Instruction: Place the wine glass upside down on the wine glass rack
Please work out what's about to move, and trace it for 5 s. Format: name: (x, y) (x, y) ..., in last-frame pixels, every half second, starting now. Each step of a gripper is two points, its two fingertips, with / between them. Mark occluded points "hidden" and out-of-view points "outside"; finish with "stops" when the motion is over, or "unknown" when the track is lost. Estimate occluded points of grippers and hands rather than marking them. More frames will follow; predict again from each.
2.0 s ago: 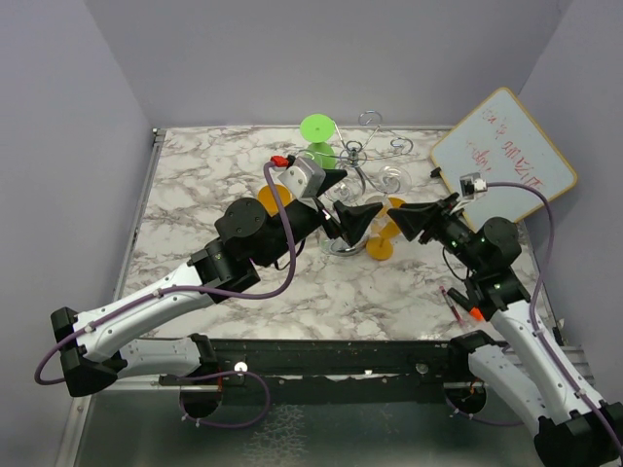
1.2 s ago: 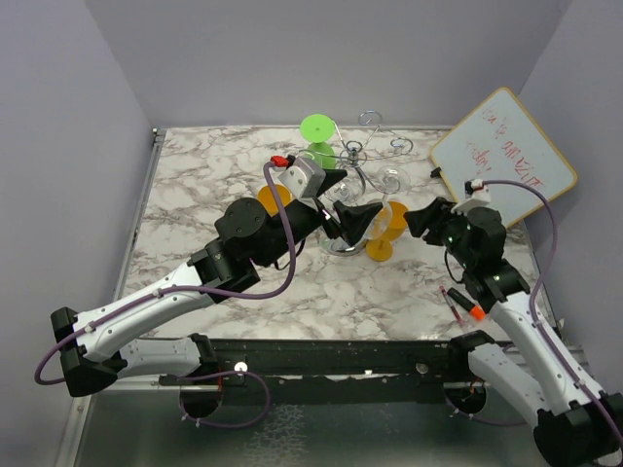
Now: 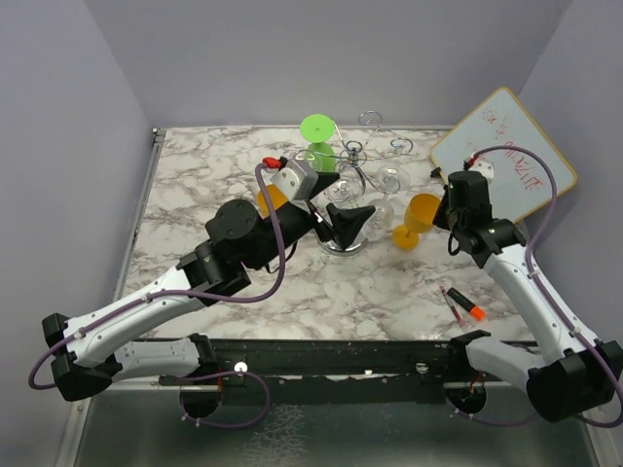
orange wine glass: (418, 218) (451, 195) (469, 185) (475, 178) (463, 171) (451, 164) (445, 158) (429, 151) (430, 153) (439, 164) (439, 171)
robot's left gripper: (343, 177)/(375, 207) (360, 170)/(392, 196) (386, 169)/(415, 181) (420, 159)/(437, 148) (428, 146)/(433, 136) (436, 128)/(436, 126) (434, 118)/(434, 118) (436, 121)/(436, 121) (442, 128)/(442, 128) (455, 145)/(455, 145) (458, 156)/(458, 156)
robot's right gripper: (443, 211)/(444, 211) (482, 199)/(482, 199) (526, 198)/(526, 198) (514, 190)/(514, 190) (499, 185)/(499, 185) (487, 183)/(487, 183) (478, 183)/(490, 179) (490, 163)/(509, 172) (469, 152)/(482, 154) (470, 143)/(475, 145) (465, 149)/(466, 149)

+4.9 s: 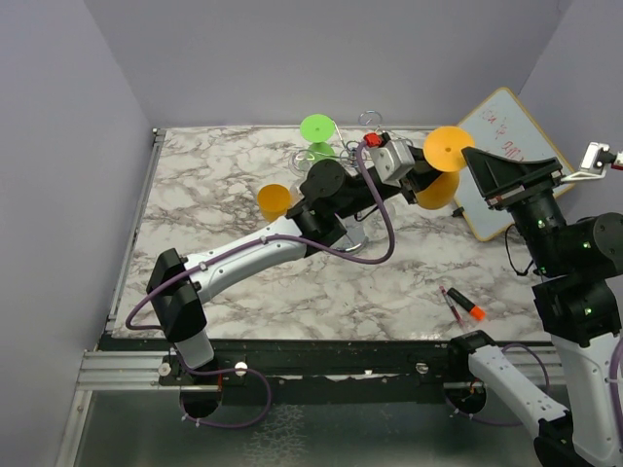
orange wine glass: (441, 170) (435, 172) (436, 168) (458, 167) (442, 159) (424, 139) (398, 136) (395, 142) (405, 149) (410, 155) (404, 161)
robot's left gripper: (458, 154)/(458, 154) (453, 161)/(453, 161) (445, 155)/(458, 187) (414, 153)/(436, 198) (327, 142)/(366, 171) (246, 161)/(292, 176) (244, 169)/(289, 182) (238, 170)/(284, 178) (237, 170)/(283, 177) (243, 171)/(288, 179) (251, 174)/(294, 185)
robot's right gripper: (466, 147)/(468, 149) (459, 152)/(459, 153) (462, 154)/(462, 154) (481, 154)/(481, 154) (455, 139)/(455, 140) (436, 119)/(436, 119) (399, 116)/(399, 116) (396, 129)/(396, 129) (414, 135)/(414, 135) (416, 134)/(416, 134) (412, 130)/(419, 135)

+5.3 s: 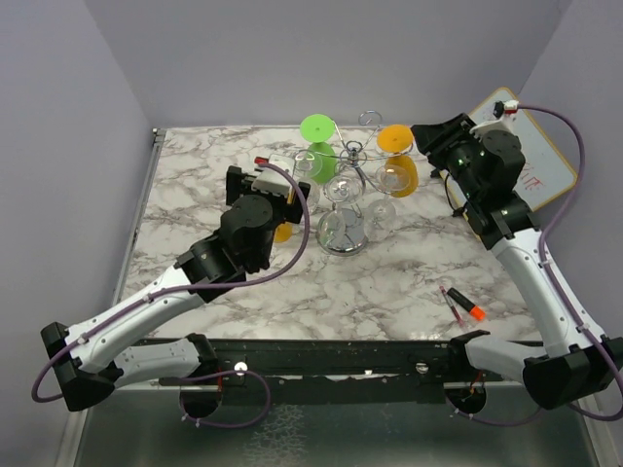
orange wine glass: (275, 210) (275, 210) (275, 210) (272, 209) (263, 205) (251, 178) (237, 137) (278, 129) (345, 138) (414, 150) (433, 149)
robot's left gripper: (251, 174)/(293, 184) (225, 170)/(265, 169) (233, 184)/(261, 178) (250, 199)/(265, 197) (253, 200)/(253, 200) (227, 170)/(227, 170) (202, 133)/(202, 133) (249, 120)/(249, 120) (311, 127)/(311, 127) (379, 134)/(379, 134) (396, 134)/(396, 134)
robot's right gripper: (416, 127)/(425, 133) (437, 128)/(451, 138) (458, 161)/(472, 170) (473, 178)/(488, 188) (471, 180)/(486, 190) (471, 178)/(486, 188) (464, 179)/(481, 187) (443, 180)/(458, 182) (433, 176)/(441, 177) (445, 176)/(440, 179) (486, 165)/(472, 170)

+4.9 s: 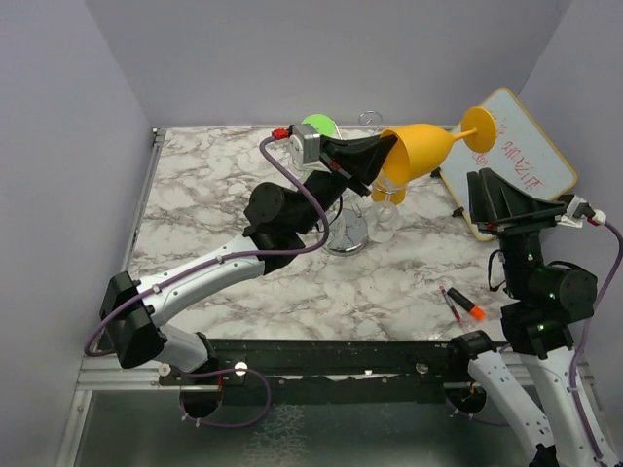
orange wine glass: (432, 148) (440, 157) (440, 169) (448, 175) (492, 175) (487, 181) (457, 196) (449, 199) (455, 196) (436, 155) (389, 76)
robot's left gripper: (395, 134)/(395, 134) (402, 142)/(402, 142) (405, 154)/(405, 154) (389, 158)/(405, 181) (371, 146)/(397, 179) (417, 146)/(437, 171) (439, 175)/(452, 182) (453, 189)/(457, 191) (455, 194)/(455, 194) (446, 173)/(446, 173) (384, 83)/(384, 83)
robot's right gripper: (484, 166)/(472, 170) (482, 157)/(470, 163) (468, 147)/(463, 151) (477, 153)/(476, 153) (527, 155)/(527, 155) (497, 164)/(498, 163) (456, 184)/(457, 183) (446, 190)/(447, 189) (442, 198)/(453, 187) (449, 219)/(487, 186) (470, 225)/(512, 192)

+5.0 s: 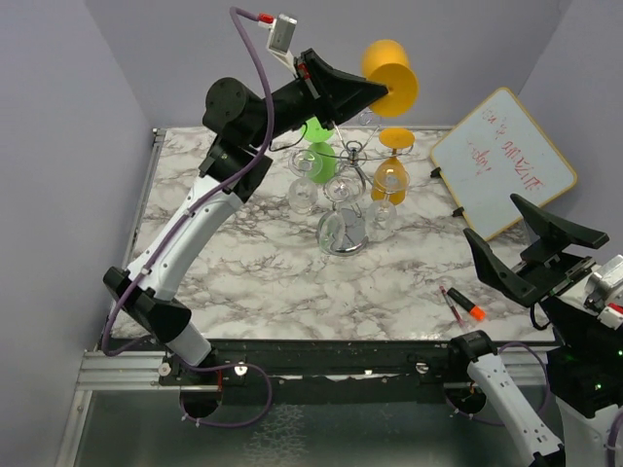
orange wine glass: (389, 76) (377, 78) (365, 81) (353, 85) (353, 104) (353, 123) (355, 132) (367, 140) (372, 134) (375, 127) (369, 123)
robot's left gripper: (385, 85)/(385, 85) (370, 66)/(370, 66) (360, 63)/(360, 63) (352, 69)/(352, 69) (349, 89)/(349, 89) (353, 100)/(353, 100) (355, 109)/(355, 109) (367, 115)/(367, 115) (374, 109)/(374, 109) (378, 103)/(378, 103) (375, 99)/(375, 99)
robot's right gripper: (470, 225)/(512, 192) (472, 229)/(514, 196) (468, 229)/(506, 197) (468, 232)/(505, 200) (469, 233)/(506, 201) (474, 235)/(513, 205) stops

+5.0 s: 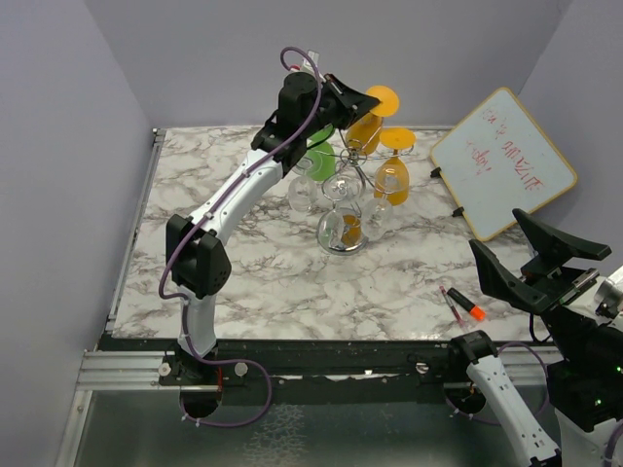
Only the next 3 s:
orange wine glass: (369, 123) (354, 130) (355, 137) (357, 140) (361, 144) (367, 145) (367, 145)
robot's left gripper: (375, 99)/(375, 99) (366, 103)/(367, 102) (359, 104)/(364, 100) (335, 95)/(353, 87) (237, 106)/(274, 104) (204, 188)/(244, 189) (164, 214)/(207, 211)
robot's right gripper: (476, 236)/(516, 207) (476, 236)/(516, 207) (476, 236)/(516, 207) (478, 235)/(517, 210) (468, 227)/(500, 222) (466, 227)/(497, 234) (492, 228)/(531, 240)

